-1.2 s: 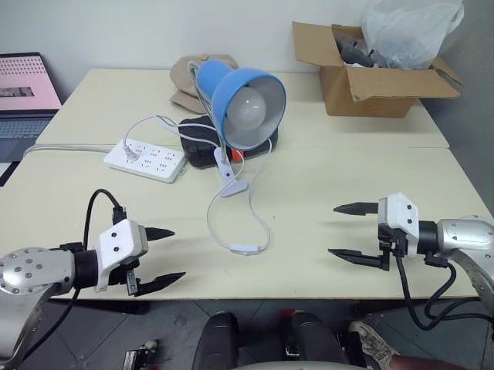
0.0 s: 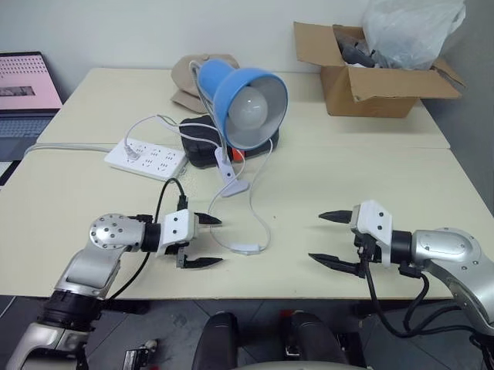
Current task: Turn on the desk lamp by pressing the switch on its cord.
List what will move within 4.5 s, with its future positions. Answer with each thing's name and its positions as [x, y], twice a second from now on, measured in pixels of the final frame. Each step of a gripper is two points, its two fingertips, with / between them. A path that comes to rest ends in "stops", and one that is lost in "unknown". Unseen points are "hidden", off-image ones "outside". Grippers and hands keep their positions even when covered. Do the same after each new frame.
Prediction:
white inline cord switch: [245, 249] [245, 249] [247, 244] [259, 231] [274, 219] [275, 220] [275, 222] [275, 218] [277, 210] [279, 207]
left gripper: [222, 223]/[224, 259] [239, 233]/[237, 261] [245, 238]/[245, 252] [256, 227]/[258, 237] [271, 216]/[273, 226] [272, 217]/[274, 227] [272, 219]/[273, 229] [272, 215]/[273, 225] [273, 207]/[276, 217] [273, 201]/[278, 214]
right gripper: [318, 217]/[308, 254] [317, 220]/[306, 258] [318, 214]/[306, 253] [303, 206]/[293, 244] [278, 202]/[270, 239] [277, 210]/[272, 233] [275, 218]/[274, 229] [279, 209]/[276, 231] [298, 194]/[289, 231] [327, 195]/[310, 228]

